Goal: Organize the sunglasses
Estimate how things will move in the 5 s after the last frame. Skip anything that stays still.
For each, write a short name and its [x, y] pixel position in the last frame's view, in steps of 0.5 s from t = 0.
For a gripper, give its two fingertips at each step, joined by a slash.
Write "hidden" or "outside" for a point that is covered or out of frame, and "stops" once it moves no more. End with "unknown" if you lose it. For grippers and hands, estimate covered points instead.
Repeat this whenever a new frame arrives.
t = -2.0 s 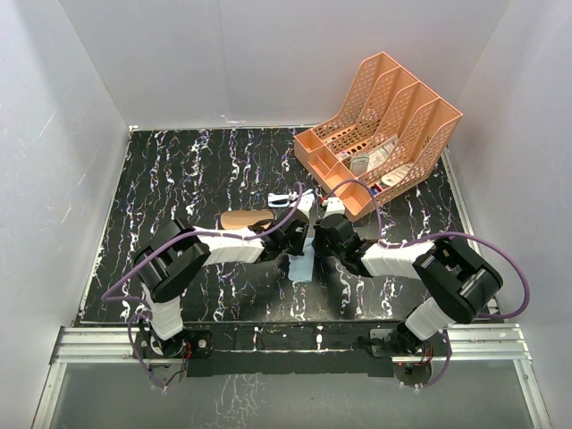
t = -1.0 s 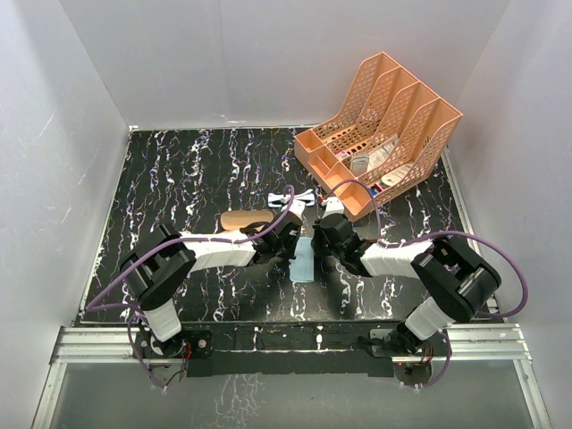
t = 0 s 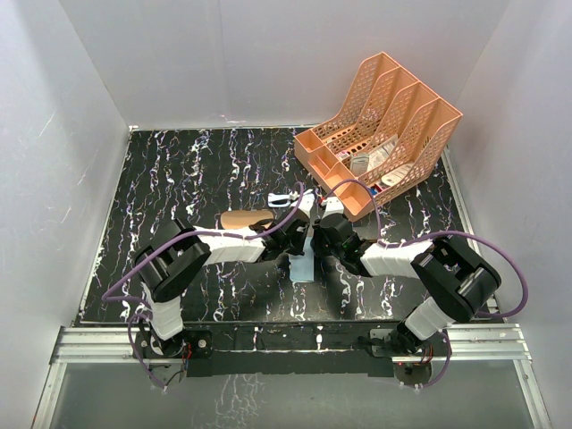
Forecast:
robot's left gripper: [302, 244]/[302, 244] [300, 241]/[301, 242] [292, 245]/[293, 246] [288, 250]/[289, 250] [285, 263]/[286, 263] [279, 272]/[280, 272] stops
robot's right gripper: [311, 243]/[313, 242] [313, 241]/[315, 240] [315, 245]/[317, 245] [305, 259]/[306, 259] [300, 269]/[302, 268] [293, 272]/[297, 271] [290, 275]/[294, 274] stops

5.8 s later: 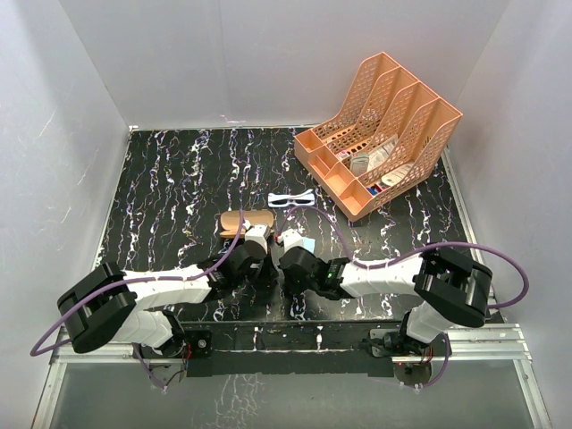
robot's left gripper: [278, 273]/[278, 273] [278, 273]/[278, 273] [281, 275]/[281, 275] [285, 277]/[285, 277] [286, 277]/[286, 277] [286, 278]/[286, 278] [284, 278]/[285, 278] [292, 262]/[292, 262] [296, 262]/[296, 262] [295, 265]/[295, 265] [294, 272]/[295, 272]
robot's right gripper: [286, 282]/[287, 281] [293, 272]/[294, 271] [304, 258]/[306, 258] [305, 241]/[307, 241] [303, 231]/[305, 231] [297, 235]/[298, 235] stops

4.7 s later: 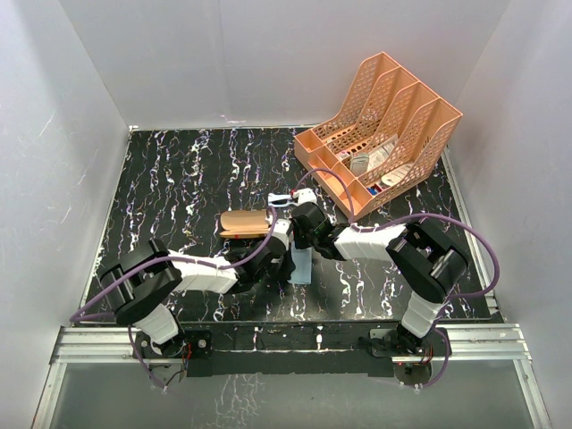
robot's left gripper: [295, 267]/[295, 267] [293, 274]/[293, 274] [289, 271]/[290, 271] [285, 258]/[285, 258] [283, 253]/[284, 253] [283, 254]/[284, 255] [281, 257]/[282, 258] [276, 261]/[277, 261] stops
robot's right gripper: [295, 237]/[296, 237] [295, 237]/[296, 237] [301, 242]/[302, 242] [296, 263]/[298, 263] [303, 283]/[304, 282] [316, 275]/[318, 275] [318, 270]/[320, 270] [303, 261]/[305, 260] [292, 260]/[296, 259] stops

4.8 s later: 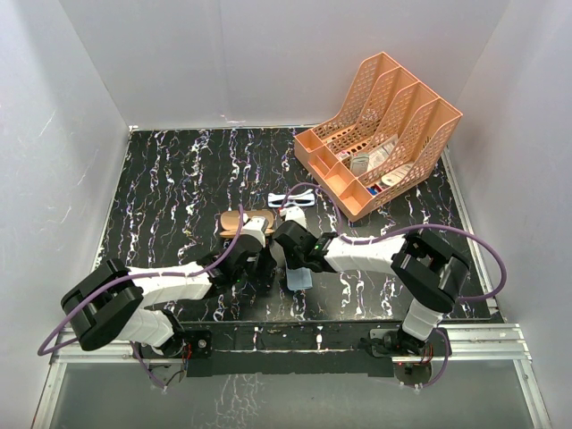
robot's left gripper: [276, 262]/[276, 262] [275, 264]/[275, 264] [271, 264]/[271, 264] [264, 263]/[265, 263] stops
robot's right gripper: [290, 259]/[292, 259] [288, 260]/[292, 259] [287, 261]/[290, 260] [283, 260]/[286, 259] [281, 260]/[284, 258] [280, 260]/[283, 259] stops

